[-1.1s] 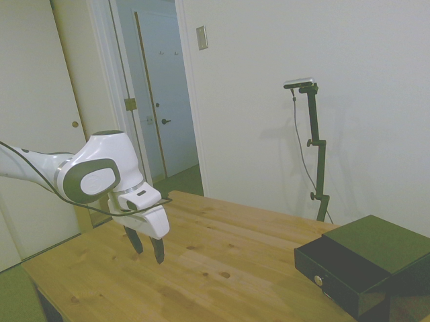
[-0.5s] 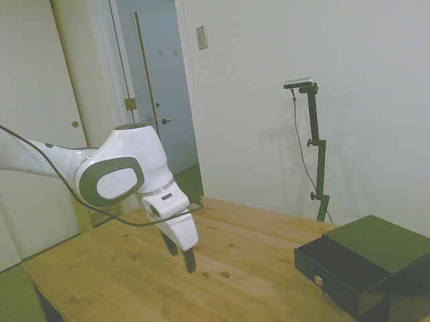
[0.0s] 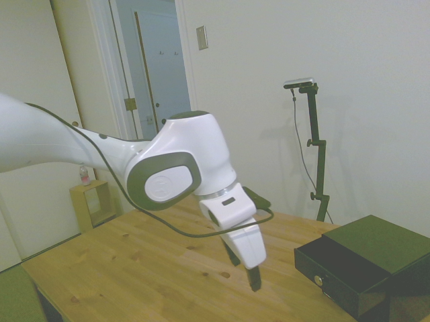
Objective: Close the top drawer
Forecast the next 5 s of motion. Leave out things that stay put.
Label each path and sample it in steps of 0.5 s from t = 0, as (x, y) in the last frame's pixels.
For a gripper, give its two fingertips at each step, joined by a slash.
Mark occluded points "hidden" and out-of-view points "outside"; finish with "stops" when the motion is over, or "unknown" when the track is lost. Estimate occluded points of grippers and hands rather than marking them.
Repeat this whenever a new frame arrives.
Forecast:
black top drawer with round metal knob: (351, 269) (351, 269) (351, 269) (351, 269) (352, 268) (358, 265) (365, 262) (374, 257) (379, 256) stops
gripper: (256, 286)/(238, 263) (310, 294)/(286, 269) (310, 286)/(287, 263) (302, 276)/(286, 262) (302, 269)/(298, 266) (310, 267)/(310, 267) (325, 270)/(325, 270) (338, 264)/(338, 264) (345, 263)/(345, 263) (346, 260)/(346, 260) (309, 249)/(309, 249)

